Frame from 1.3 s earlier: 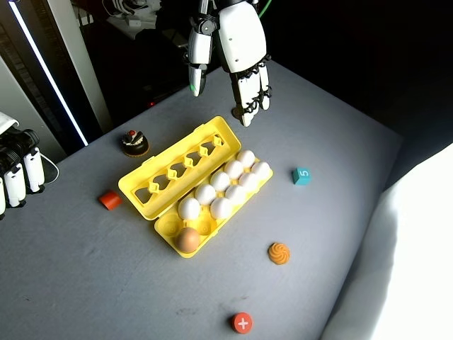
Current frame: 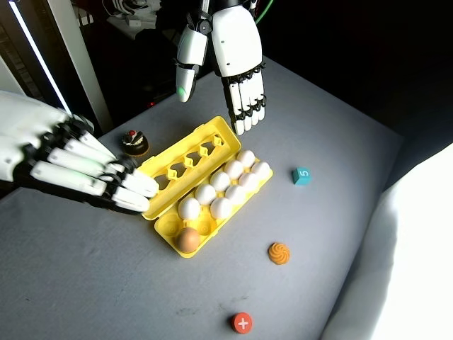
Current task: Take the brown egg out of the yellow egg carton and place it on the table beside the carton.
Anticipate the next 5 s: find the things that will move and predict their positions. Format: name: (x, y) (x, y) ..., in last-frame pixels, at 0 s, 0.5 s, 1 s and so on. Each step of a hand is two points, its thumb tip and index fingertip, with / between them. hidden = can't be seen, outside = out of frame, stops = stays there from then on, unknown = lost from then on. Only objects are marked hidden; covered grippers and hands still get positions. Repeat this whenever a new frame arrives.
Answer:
left robot hand: (85, 145)/(156, 188) (127, 173)/(205, 197) (162, 200)/(244, 211) (170, 224)/(236, 239) (172, 229)/(225, 243) (174, 234)/(211, 246) (176, 234)/(209, 245) (180, 232)/(211, 243) (177, 239)/(211, 251) (164, 258)/(200, 272) (154, 270)/(187, 284)

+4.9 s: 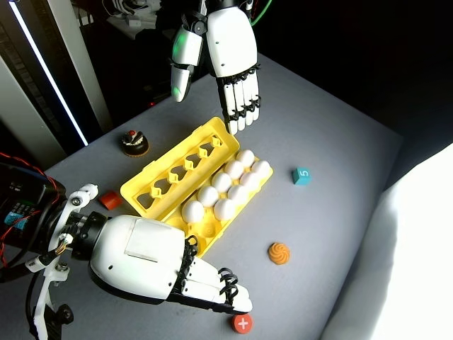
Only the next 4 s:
left robot hand: (155, 269)/(188, 283) (149, 274)/(180, 288) (157, 266)/(189, 278) (156, 259)/(200, 271) (150, 261)/(210, 278) (145, 263)/(220, 286) (119, 265)/(209, 298) (86, 237)/(134, 281) (82, 201)/(69, 250)

